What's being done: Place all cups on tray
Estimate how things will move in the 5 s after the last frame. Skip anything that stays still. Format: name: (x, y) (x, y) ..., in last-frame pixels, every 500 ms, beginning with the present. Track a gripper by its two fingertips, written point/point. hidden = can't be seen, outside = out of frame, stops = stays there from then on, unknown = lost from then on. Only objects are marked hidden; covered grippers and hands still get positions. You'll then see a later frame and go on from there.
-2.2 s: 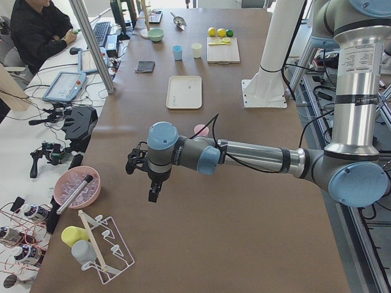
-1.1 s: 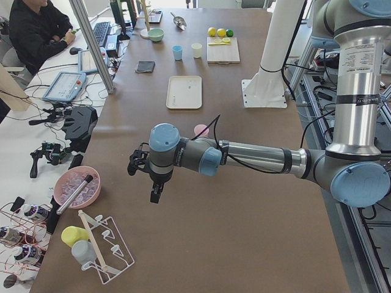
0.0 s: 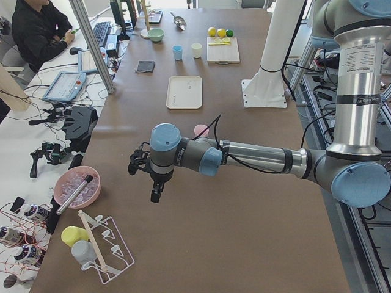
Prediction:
robot's left gripper: (156, 199)/(163, 179) (154, 196)/(162, 177) (154, 193)/(161, 174) (154, 189)/(162, 169) (154, 189)/(162, 170) (154, 190)/(162, 170) (154, 190)/(162, 170) (154, 189)/(162, 170) (154, 189)/(162, 169) (152, 173)/(159, 154) (165, 143)/(169, 127)
robot's right gripper: (189, 10)/(190, 5) (189, 9)/(190, 4) (186, 10)/(187, 6) (186, 22)/(187, 17) (190, 34)/(191, 29) (193, 41)/(194, 36) (195, 45)/(196, 39) (197, 48)/(197, 43) (197, 48)/(197, 47) (196, 43)/(196, 43) (193, 40)/(193, 40)

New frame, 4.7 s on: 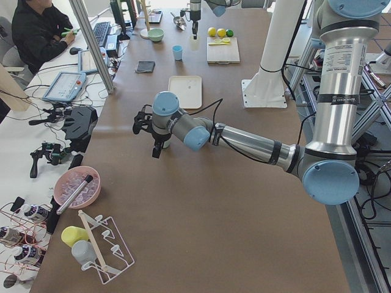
cream cup: (194, 43) (194, 46) (193, 50) (193, 54) (193, 66) (193, 74) (193, 76) (194, 78) (194, 78) (194, 78) hidden
robot's left gripper: (156, 156)/(162, 138) (174, 136)/(177, 121) (187, 136)/(190, 122) (189, 138)/(192, 124) (189, 138)/(192, 124) (188, 138)/(191, 124) (188, 138)/(191, 124) (194, 140)/(197, 127) (199, 144)/(201, 133) (201, 143)/(203, 134) (201, 135)/(201, 134)
robot's right gripper: (195, 40)/(195, 40) (192, 40)/(193, 40) (193, 46)/(193, 46) (194, 56)/(194, 55) (194, 66)/(194, 66) (195, 73)/(195, 73) (192, 74)/(194, 71) (187, 68)/(191, 63) (185, 64)/(190, 59) (184, 62)/(189, 57) (182, 57)/(187, 52)

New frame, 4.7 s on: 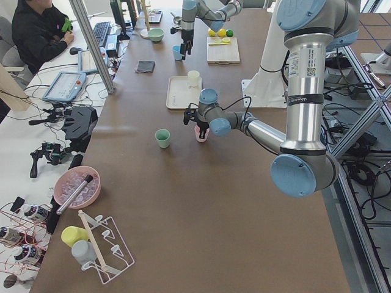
pink cup: (202, 133) (199, 119) (196, 104) (194, 90) (196, 91) (195, 92) (193, 94) stops
robot's left gripper: (201, 139)/(202, 136) (199, 129)/(199, 129) (194, 105)/(194, 105) (194, 94)/(194, 93) (196, 95)/(196, 94) (193, 96)/(193, 96) (192, 98)/(192, 97) (191, 100)/(192, 93) (191, 99)/(192, 89) stops
robot's right gripper: (184, 61)/(189, 56) (182, 52)/(186, 47) (179, 41)/(182, 36) (173, 37)/(175, 31) (171, 37)/(173, 31) (172, 37)/(174, 31) (174, 37)/(176, 31) (176, 43)/(178, 37) (175, 49)/(177, 42) (178, 48)/(178, 45) (179, 48)/(179, 48)

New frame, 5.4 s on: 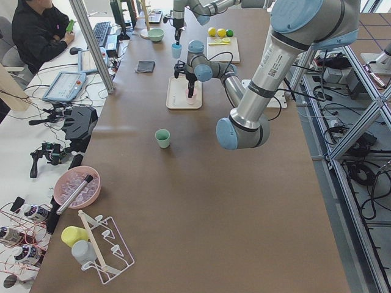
blue cup: (177, 51) (174, 55) (175, 64) (176, 73) stops
robot's left gripper: (190, 98)/(190, 87) (176, 101)/(179, 90) (145, 109)/(152, 97) (140, 133)/(146, 121) (148, 139)/(153, 127) (157, 145)/(162, 132) (160, 149)/(165, 136) (160, 147)/(164, 134) (160, 145)/(164, 132) (160, 145)/(163, 134) (161, 144)/(161, 142)
robot's right gripper: (177, 46)/(177, 46) (175, 49)/(175, 49) (176, 62)/(176, 61) (178, 69)/(178, 69) (178, 71)/(179, 71) (179, 71)/(179, 71) (178, 70)/(178, 70) (179, 70)/(179, 70) (179, 71)/(179, 70) (176, 71)/(180, 65) (175, 65)/(180, 59)

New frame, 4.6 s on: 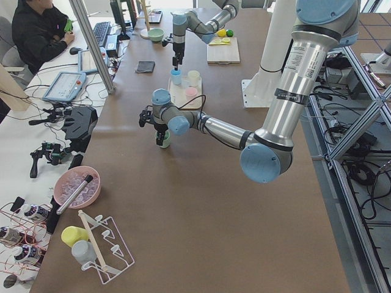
green cup: (162, 138) (160, 130) (158, 122) (162, 101) (172, 97) (178, 94) (177, 95) stops
robot's left gripper: (161, 145)/(163, 136) (161, 142)/(161, 141) (158, 128)/(158, 128) (163, 105)/(163, 104) (178, 97)/(178, 97) (177, 98)/(177, 98) (175, 99)/(175, 99) (174, 101)/(174, 97) (167, 97)/(169, 85) (153, 111)/(158, 99) (148, 147)/(153, 132)
robot's right gripper: (176, 70)/(180, 64) (175, 64)/(180, 58) (173, 56)/(179, 51) (175, 47)/(181, 41) (176, 42)/(181, 36) (177, 42)/(181, 36) (177, 42)/(181, 36) (177, 42)/(181, 36) (181, 38)/(184, 32) (188, 30)/(190, 23) (192, 16)/(192, 9)

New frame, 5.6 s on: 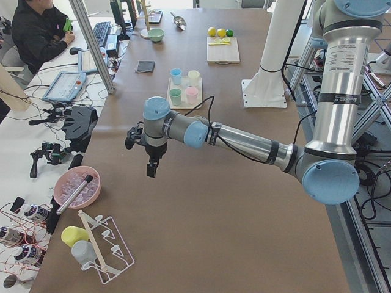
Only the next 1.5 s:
robot's left gripper: (153, 179)/(159, 161) (162, 194)/(165, 173) (164, 198)/(166, 177) (166, 202)/(168, 180)

